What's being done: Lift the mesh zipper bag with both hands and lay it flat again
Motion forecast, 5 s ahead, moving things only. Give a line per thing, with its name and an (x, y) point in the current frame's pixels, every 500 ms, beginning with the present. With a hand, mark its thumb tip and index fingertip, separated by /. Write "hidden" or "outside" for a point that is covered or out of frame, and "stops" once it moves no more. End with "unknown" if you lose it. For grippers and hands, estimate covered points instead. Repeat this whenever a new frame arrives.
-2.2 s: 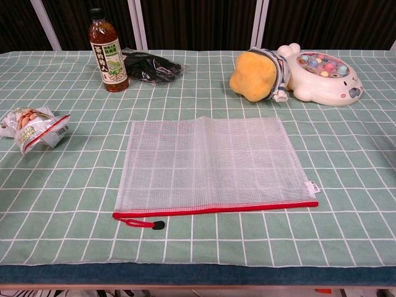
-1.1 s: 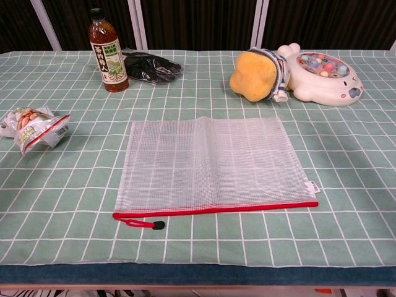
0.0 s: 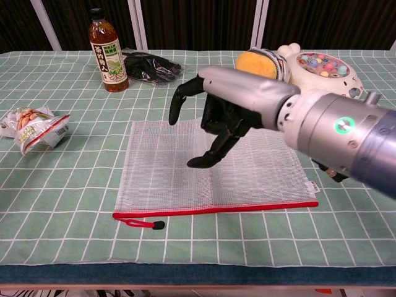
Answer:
mesh bag with red zipper: (210, 166) (210, 166) (210, 166) (210, 166) (210, 166) (210, 166) (211, 166) (213, 163) (227, 156) (240, 148) (243, 146)
right robot hand: (188, 164)/(172, 124) (158, 209)/(151, 182) (152, 228)/(148, 207) (149, 232)/(147, 216) (145, 232)/(145, 220) (145, 233)/(146, 224) (148, 227)/(147, 222) (154, 192)/(152, 187) (166, 121)/(163, 117) (164, 81)/(161, 77) (162, 67)/(159, 62)

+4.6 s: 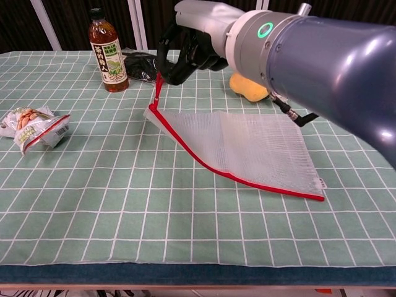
mesh bag with red zipper: (243, 147) (243, 145) (244, 145) (244, 145) (244, 145) (244, 145) (245, 145) (243, 132) (227, 108) (205, 82) (192, 50)
left robot hand: outside outside (118, 83)/(135, 59) (134, 99)/(147, 79) (145, 104)/(153, 88) (148, 103)/(155, 91) (151, 98)/(155, 90) (155, 74)/(159, 67) (157, 35)/(161, 30) (157, 0)/(160, 0) outside
right robot hand: (163, 74)/(160, 70) (162, 65)/(158, 60) (161, 59)/(157, 54) (161, 61)/(157, 55) (162, 60)/(158, 55) (161, 61)/(157, 56) (159, 62)/(155, 57) (166, 59)/(161, 54) (182, 60)/(178, 55) (198, 66)/(195, 60) (226, 64)/(223, 59)

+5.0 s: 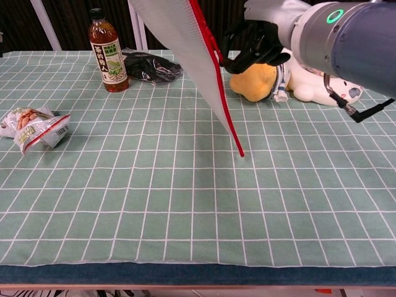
mesh bag with red zipper: (192, 50) (186, 50) (191, 46) (196, 46) (197, 47) (197, 48) (189, 73) (180, 187) stops
left robot hand: outside outside outside outside outside outside outside (110, 1)/(127, 0) (33, 41)/(49, 0) outside outside
right robot hand: (226, 64)/(223, 59) (281, 47)/(278, 41) (315, 33)/(313, 27) (332, 27)/(331, 21) (345, 26)/(343, 19) (353, 25)/(351, 18) (347, 36)/(349, 10) (337, 48)/(340, 0) (346, 64)/(354, 0) outside outside

